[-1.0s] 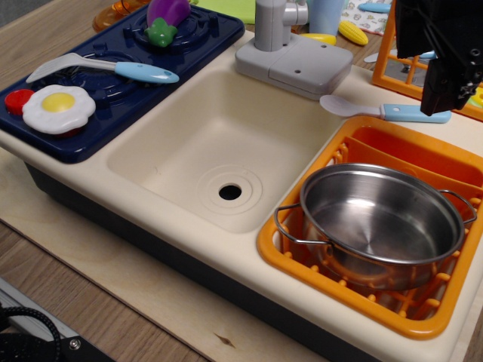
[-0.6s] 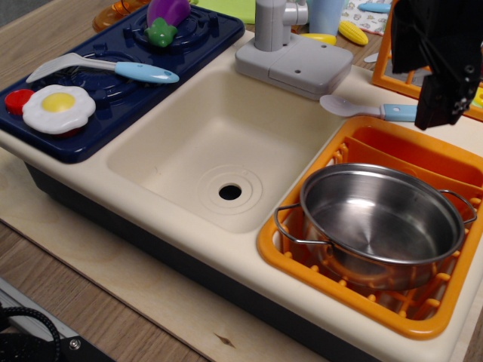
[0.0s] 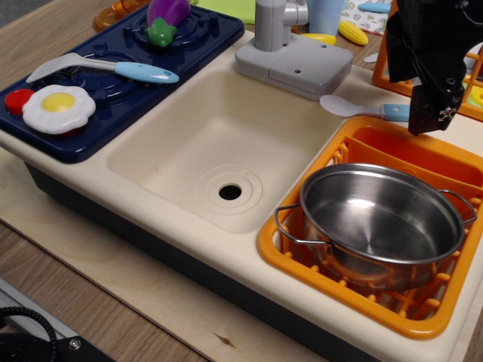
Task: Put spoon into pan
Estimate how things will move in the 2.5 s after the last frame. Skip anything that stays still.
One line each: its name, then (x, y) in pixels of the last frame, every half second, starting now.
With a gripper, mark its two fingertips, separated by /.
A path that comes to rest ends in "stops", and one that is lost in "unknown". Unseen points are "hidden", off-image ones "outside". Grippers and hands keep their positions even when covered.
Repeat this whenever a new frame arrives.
white spoon with blue handle: (386, 110) (386, 110) (387, 111) (361, 120) (384, 141) (384, 187)
black gripper: (414, 134)/(395, 81) (416, 130)/(402, 93) (423, 122)/(417, 108) (398, 133)/(390, 119) (428, 155)/(418, 138) (432, 196)/(419, 176)

